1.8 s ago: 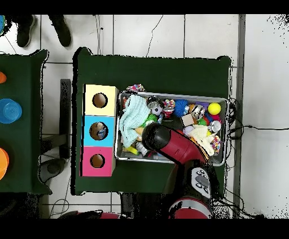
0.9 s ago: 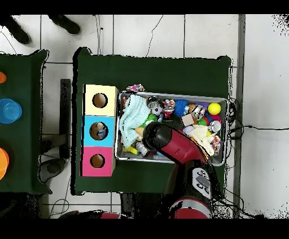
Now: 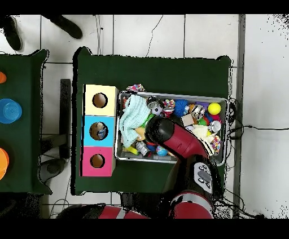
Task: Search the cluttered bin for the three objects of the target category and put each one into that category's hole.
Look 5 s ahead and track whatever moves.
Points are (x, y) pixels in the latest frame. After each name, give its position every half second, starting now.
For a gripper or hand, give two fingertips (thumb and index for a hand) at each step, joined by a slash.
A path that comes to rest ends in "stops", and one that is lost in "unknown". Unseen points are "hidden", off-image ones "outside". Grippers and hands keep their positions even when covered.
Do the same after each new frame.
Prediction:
gripper: (158, 122)/(165, 128) (160, 120)/(166, 126) (162, 119)/(168, 124) (163, 118)/(169, 123) (162, 117)/(167, 122) (160, 117)/(166, 123) (162, 120)/(162, 121) stops

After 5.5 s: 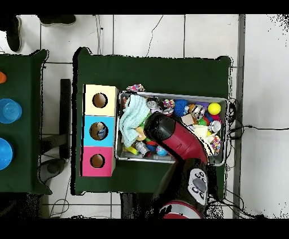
translucent blue cup: (9, 111) (9, 111) (9, 111) (9, 111) (14, 112) (22, 113) (20, 107) (15, 91) hidden hidden hidden
human hand: outside outside outside outside (0, 68)/(1, 75) outside outside (5, 76)/(13, 80) outside outside outside
gripper: (163, 121)/(163, 121) (163, 118)/(164, 118) (156, 115)/(156, 116) (149, 114)/(149, 114) (150, 113)/(151, 114) (154, 114)/(154, 115) (152, 115)/(153, 115) (151, 111)/(152, 112) (140, 110)/(140, 111) (136, 112)/(137, 113) (136, 113)/(136, 114)

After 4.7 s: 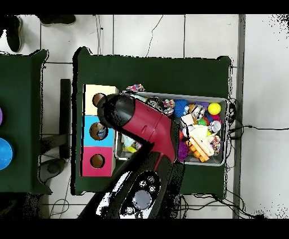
gripper: (136, 113)/(136, 113) (135, 112)/(135, 113) (134, 103)/(134, 104) (131, 96)/(132, 96) (130, 91)/(130, 92) (130, 91)/(130, 92) (118, 92)/(119, 93) (111, 95)/(111, 96) (118, 104)/(118, 105) (124, 116)/(124, 117) (124, 122)/(124, 123)

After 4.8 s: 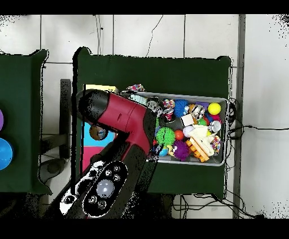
gripper: (125, 121)/(125, 121) (123, 123)/(123, 124) (120, 121)/(120, 122) (115, 116)/(115, 117) (110, 114)/(110, 115) (103, 115)/(103, 116) (103, 116)/(103, 117) (100, 120)/(100, 120) (93, 124)/(93, 125) (94, 128)/(94, 129) (103, 128)/(103, 129)

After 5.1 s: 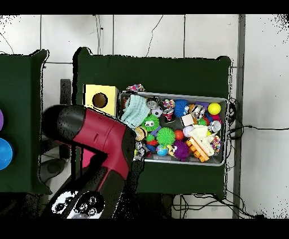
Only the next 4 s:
gripper: (104, 129)/(104, 130) (109, 129)/(109, 130) (111, 130)/(111, 131) (113, 130)/(113, 131) (116, 129)/(116, 129) (115, 123)/(115, 123) (114, 121)/(114, 122) stops

